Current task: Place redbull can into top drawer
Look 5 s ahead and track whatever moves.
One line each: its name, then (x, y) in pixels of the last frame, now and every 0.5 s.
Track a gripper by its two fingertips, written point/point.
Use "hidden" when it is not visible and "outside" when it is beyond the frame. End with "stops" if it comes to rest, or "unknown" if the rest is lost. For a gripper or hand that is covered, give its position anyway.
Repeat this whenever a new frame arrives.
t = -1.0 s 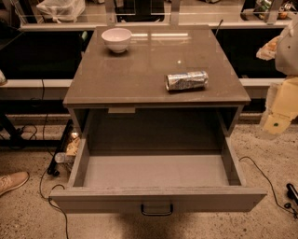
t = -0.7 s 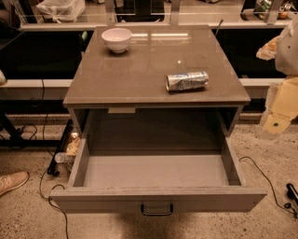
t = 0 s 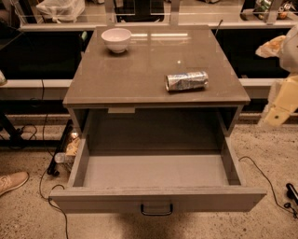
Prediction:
silver and blue Red Bull can: (187, 81) (187, 81) (187, 81) (187, 81) (187, 81) (187, 81) (187, 81) (187, 82) (193, 78) (206, 84) (211, 96)
robot gripper: (264, 127)/(257, 53) (245, 109)/(232, 50) (222, 98)/(208, 50) (208, 96)/(196, 53) (200, 96)/(190, 57) (195, 96)/(187, 62) (190, 97)/(184, 67) (188, 93)/(185, 72) (192, 89)/(191, 70) (205, 95)/(203, 73) (209, 108)/(208, 84)

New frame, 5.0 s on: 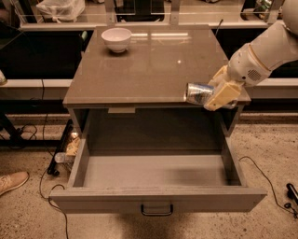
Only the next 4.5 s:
silver and blue Red Bull can: (211, 96) (209, 104) (208, 130) (206, 133) (200, 141) (190, 148) (184, 152) (179, 155) (177, 157) (177, 163)
robot gripper: (209, 108)/(208, 84) (207, 116)/(207, 93) (205, 142)/(206, 119) (203, 144)/(205, 123) (197, 151)/(201, 131) (187, 157)/(192, 138) (180, 160)/(186, 143) (175, 163)/(182, 147) (173, 164)/(180, 148) (181, 169)/(196, 139)

